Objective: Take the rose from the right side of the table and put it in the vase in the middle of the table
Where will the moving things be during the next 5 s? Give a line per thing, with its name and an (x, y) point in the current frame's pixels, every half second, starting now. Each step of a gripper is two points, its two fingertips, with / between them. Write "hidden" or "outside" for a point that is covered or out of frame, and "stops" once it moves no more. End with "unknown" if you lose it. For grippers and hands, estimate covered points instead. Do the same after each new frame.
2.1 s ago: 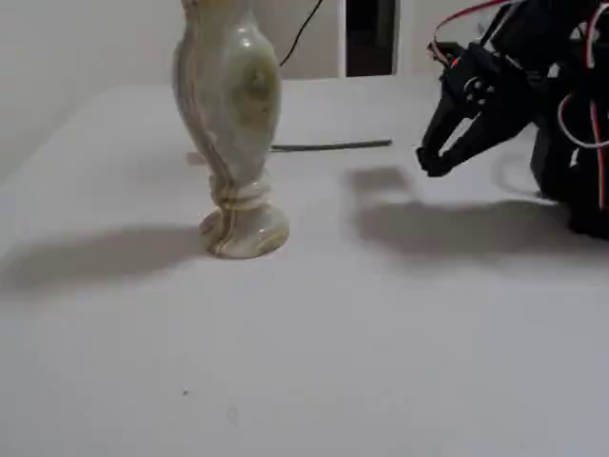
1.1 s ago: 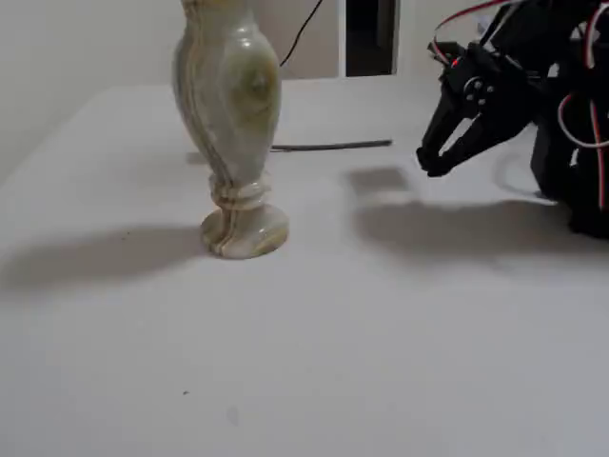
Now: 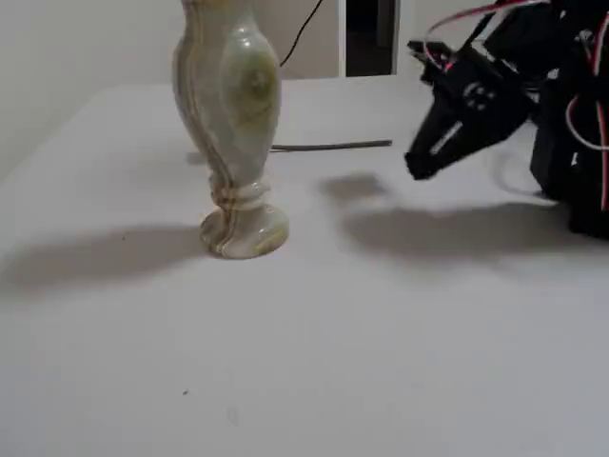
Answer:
long-stemmed rose: (293, 147) (293, 147) (293, 147) (293, 147) (293, 146) (290, 118) (281, 0) hidden hidden hidden hidden
black robot gripper: (408, 162)/(417, 177) (311, 46)/(334, 77) (238, 110)/(260, 130) (245, 148)/(266, 157) (250, 150)/(258, 155) (250, 148)/(258, 152) outside outside outside outside outside

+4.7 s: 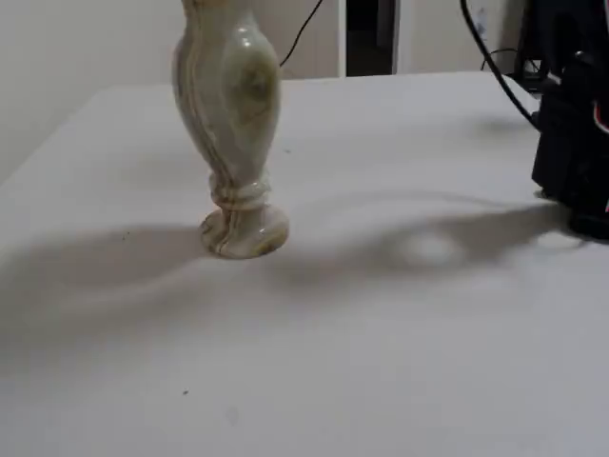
black robot gripper: outside outside outside outside outside outside outside (447, 1)/(450, 15) (431, 121)/(440, 138) (423, 144)/(433, 160) (422, 149)/(432, 165)

